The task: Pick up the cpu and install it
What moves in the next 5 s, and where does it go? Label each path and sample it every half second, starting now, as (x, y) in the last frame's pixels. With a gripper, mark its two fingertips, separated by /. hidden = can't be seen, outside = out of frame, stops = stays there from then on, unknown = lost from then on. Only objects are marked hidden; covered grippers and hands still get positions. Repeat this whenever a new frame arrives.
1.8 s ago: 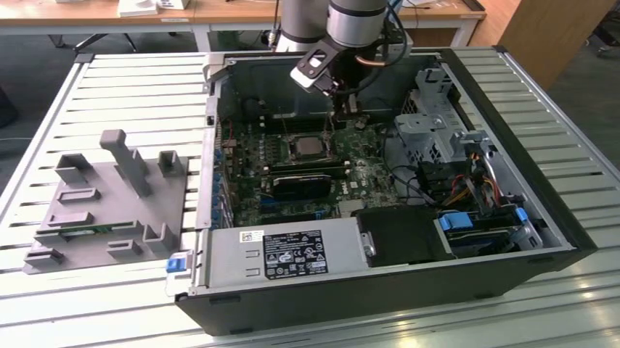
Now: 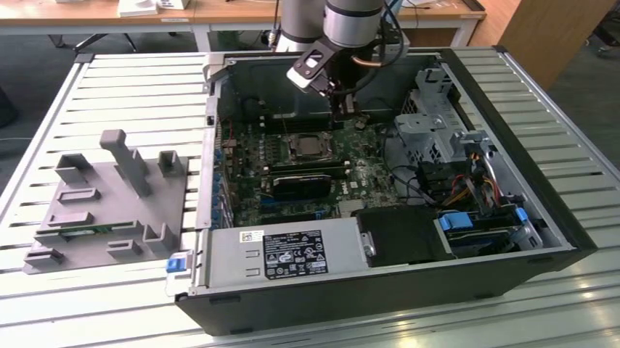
metal CPU socket lever: (329, 142) (328, 142) (326, 142) (325, 143) (323, 144) (322, 144) (320, 145) stops
gripper: (335, 136)/(335, 136) (333, 136)/(333, 136) (329, 137)/(329, 137) (327, 139)/(327, 139) (325, 140)/(325, 140) (321, 141)/(321, 141) (318, 142)/(318, 142) (316, 143)/(316, 143) stops

